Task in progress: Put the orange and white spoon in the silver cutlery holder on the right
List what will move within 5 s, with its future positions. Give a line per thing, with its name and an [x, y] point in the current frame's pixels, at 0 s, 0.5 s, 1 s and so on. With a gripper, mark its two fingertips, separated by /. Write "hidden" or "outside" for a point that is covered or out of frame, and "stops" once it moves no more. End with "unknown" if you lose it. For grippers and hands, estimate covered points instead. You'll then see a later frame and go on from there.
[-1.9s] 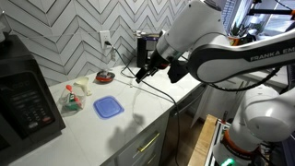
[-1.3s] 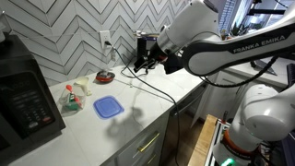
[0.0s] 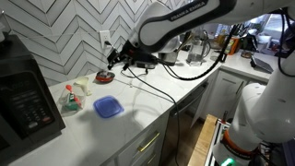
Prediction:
orange and white spoon: [75, 97] [75, 97] [75, 97] [75, 97] [75, 97] [75, 97] [75, 98] [74, 94] [75, 85] [76, 85] [83, 72]
green packet: [72, 102] [72, 102] [72, 102] [72, 102] [72, 102] [72, 102] [71, 103] [71, 97] [74, 86] [74, 88] [75, 90]
gripper: [124, 69]/[110, 69] [99, 80]/[83, 80] [93, 80]/[76, 80] [81, 86]/[71, 87] [78, 92]/[71, 94] [76, 94]/[68, 96] [74, 93]/[69, 94] [70, 90]/[69, 91] [70, 72]/[68, 72] [73, 79]/[71, 79] [77, 62]/[75, 62]

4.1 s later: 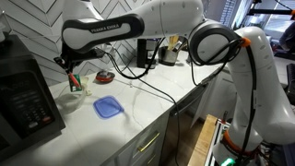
orange and white spoon: [76, 82] [77, 85] [85, 68] [111, 67] [136, 58] [160, 49] [170, 46] [177, 44] hidden hidden hidden
green packet: [75, 83] [74, 90] stops
gripper: [71, 72]/[68, 73] [73, 77]/[71, 78] [82, 57]/[80, 57] [111, 55]/[109, 56] [124, 53]/[121, 53] [165, 36]/[163, 36] [180, 33]/[178, 33] [186, 15]/[184, 15] [187, 1]/[185, 1] [187, 8]/[185, 8] [190, 24]/[189, 24]

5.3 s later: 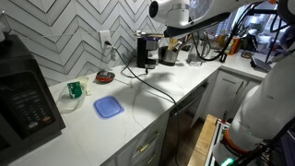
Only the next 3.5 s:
gripper: [187, 23]/[186, 23] [180, 32]/[179, 33] [182, 32]/[181, 32] [180, 31]/[179, 31] [177, 36]/[176, 36] [176, 42]/[175, 42] [176, 45]/[172, 45] [176, 28]/[166, 26]

